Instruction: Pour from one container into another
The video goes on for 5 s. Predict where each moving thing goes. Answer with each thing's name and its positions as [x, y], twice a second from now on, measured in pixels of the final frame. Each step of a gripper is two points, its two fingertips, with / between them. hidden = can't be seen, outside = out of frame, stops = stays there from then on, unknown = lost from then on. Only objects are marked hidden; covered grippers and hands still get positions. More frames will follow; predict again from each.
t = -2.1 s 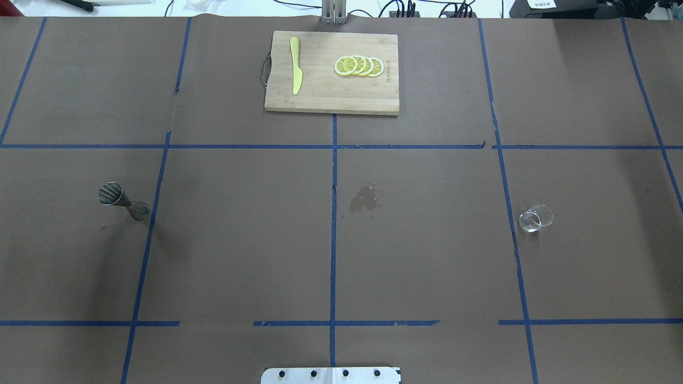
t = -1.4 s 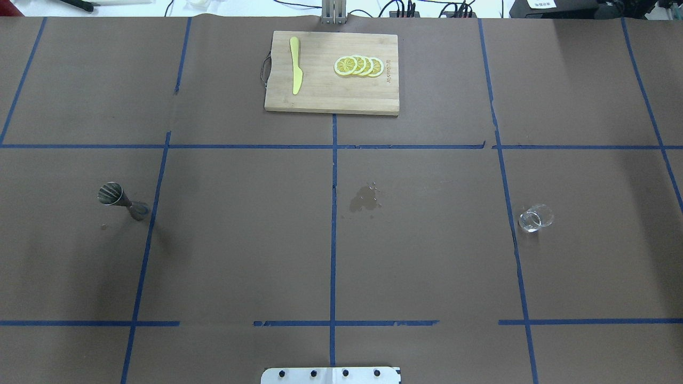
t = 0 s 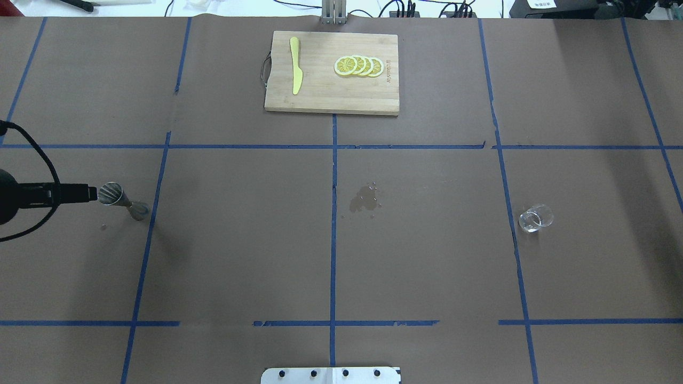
steel double-cone jigger: [123, 201] [123, 201] [123, 201] [123, 201] [123, 201] [123, 201] [123, 201] [123, 201] [123, 201] [122, 190] [126, 166]
robot's left gripper: [59, 212]/[106, 209] [73, 245]/[120, 239] [89, 237]/[132, 229] [99, 222]/[140, 212] [108, 212]/[149, 203] [108, 204]/[147, 196] [115, 202]/[152, 196] [116, 198]/[148, 192] [118, 195]/[144, 191] [126, 187]/[135, 185] [130, 160]/[140, 158]
robot's right gripper: outside outside [665, 120]/outside [630, 153]/[680, 158] [617, 174]/[666, 178] [603, 191]/[651, 195] [597, 197]/[645, 201] [594, 199]/[642, 203] [592, 202]/[639, 206] [587, 206]/[634, 208] [564, 213]/[612, 214]

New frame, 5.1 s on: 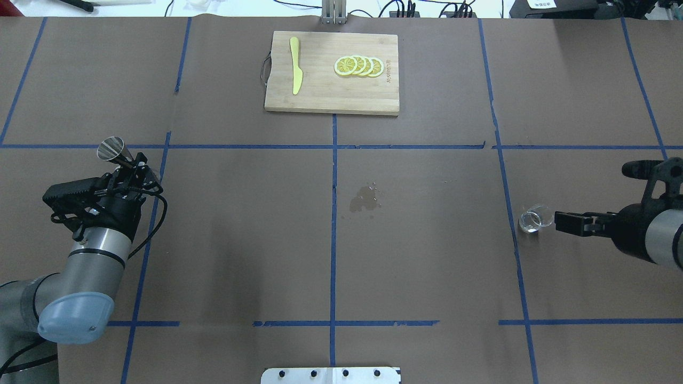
steel double-cone jigger: [127, 161] [141, 148] [156, 144] [159, 145] [162, 147] stops
robot's left gripper: [133, 156]/[143, 155] [148, 144]/[159, 145] [163, 138]/[173, 139] [167, 139]/[178, 140] [169, 141]/[179, 142] stops
robot's right gripper: [557, 216]/[604, 217] [535, 221]/[580, 218] [532, 224]/[574, 218] [520, 226]/[562, 219] [513, 224]/[554, 218] [516, 225]/[555, 217] [511, 216]/[551, 208] [507, 213]/[546, 205] [508, 212]/[544, 204] [511, 210]/[542, 204] [518, 203]/[539, 199]

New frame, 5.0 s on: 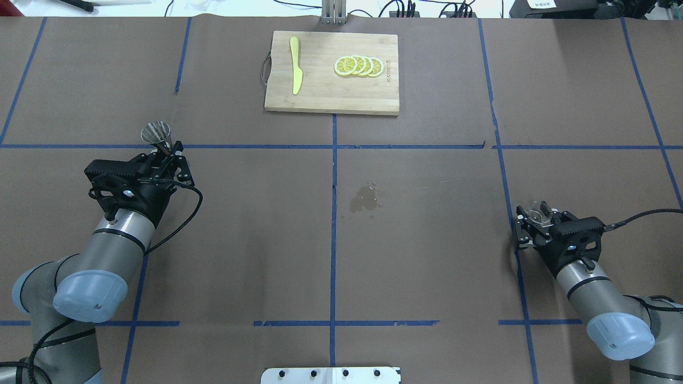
steel double-cone jigger: [166, 147] [172, 146] [201, 150] [245, 158] [290, 167] [323, 173] [332, 172] [338, 172] [342, 172] [347, 174] [350, 175]
small clear glass cup: [537, 215] [547, 189] [543, 166] [513, 151] [469, 141] [440, 134] hidden hidden hidden hidden hidden
robot's left gripper: [172, 142]/[182, 143] [176, 141]/[186, 142] [206, 145]/[215, 146] [251, 155]/[261, 157] [291, 171]/[300, 175] [329, 177]/[337, 183] [334, 177]/[341, 183] [338, 177]/[345, 183] [343, 177]/[351, 183] [348, 178]/[356, 185] [352, 181]/[359, 187]
robot's right gripper: [518, 204]/[539, 200] [527, 184]/[547, 178] [528, 160]/[548, 149] [477, 149]/[496, 136] [435, 141]/[453, 125] [417, 145]/[435, 127] [398, 162]/[414, 141] [381, 171]/[395, 148] [380, 160]/[394, 137] [388, 139]/[401, 115] [382, 130]/[396, 106]

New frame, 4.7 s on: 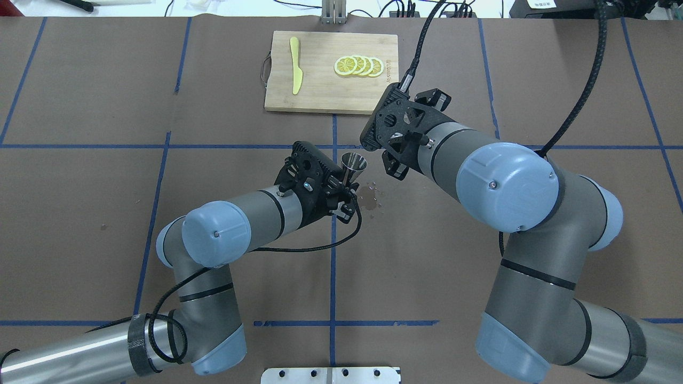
small clear glass cup: hidden [386, 113] [381, 115] [373, 120] [369, 127] [368, 130] [365, 122] [369, 119] [375, 117] stops
robot's right gripper: [387, 135]/[401, 111] [380, 129]/[394, 104] [376, 127]/[387, 102] [369, 134]/[378, 108] [364, 141]/[371, 116] [365, 137]/[368, 111] [361, 132]/[362, 105] [364, 131]/[365, 104] stops

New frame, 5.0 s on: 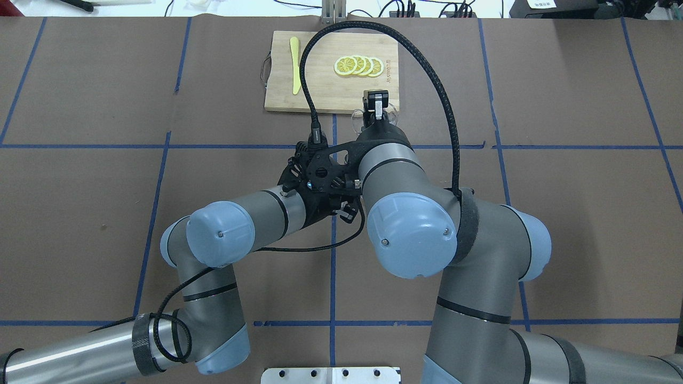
steel double-cone jigger: hidden hidden hidden hidden hidden hidden [277, 136] [195, 120] [137, 127] [82, 145] [91, 168]
small clear glass cup: [376, 115] [372, 113] [369, 111] [365, 109] hidden hidden [457, 116] [470, 124] [499, 132] [534, 137] [540, 141]
robot's left gripper: [352, 180]/[360, 187] [352, 180]/[360, 187] [353, 180]/[360, 186] [353, 179]/[360, 185] [354, 176]/[361, 183] [337, 161]/[344, 167] [270, 136]/[279, 141] [168, 119]/[177, 121] [89, 113]/[99, 112] [83, 138]/[93, 136] [97, 169]/[106, 168]
robot's right gripper: [367, 127]/[367, 100] [364, 125]/[365, 98] [361, 124]/[366, 97] [361, 118]/[371, 92] [373, 113]/[392, 90] [396, 114]/[420, 99] [425, 111]/[450, 102] [460, 129]/[484, 127] [498, 125]/[521, 125] [512, 132]/[535, 133] [517, 136]/[539, 136]

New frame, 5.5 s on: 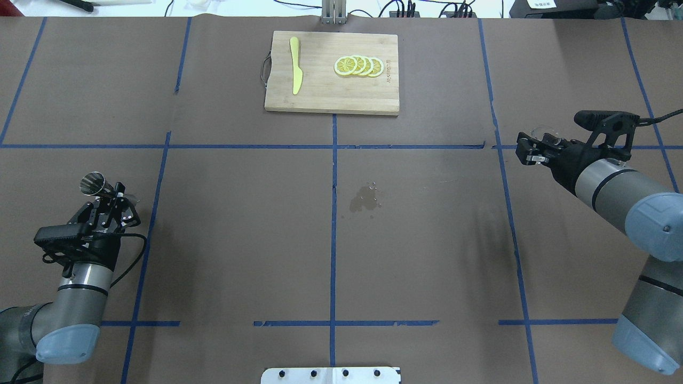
steel double-cone jigger: [108, 192] [114, 196] [120, 201] stops
small clear glass cup: [542, 143] [542, 143] [542, 144] [541, 152] [540, 161] [541, 165] [540, 174] [534, 187] [530, 196] [534, 202] [537, 208]
robot's left gripper: [113, 184]/[122, 183] [120, 188]/[129, 188] [116, 190]/[133, 188] [112, 193]/[141, 191] [99, 202]/[141, 201] [94, 219]/[135, 221] [94, 237]/[134, 242] [84, 253]/[125, 263] [73, 251]/[113, 265] [61, 244]/[102, 259] [59, 240]/[99, 256]
robot's right gripper: [518, 137]/[541, 137] [519, 137]/[541, 137] [518, 137]/[540, 137] [519, 143]/[542, 143] [518, 156]/[541, 155] [522, 160]/[544, 159] [524, 165]/[546, 164] [518, 178]/[539, 177] [511, 189]/[532, 188] [512, 199]/[533, 198] [519, 202]/[541, 200]

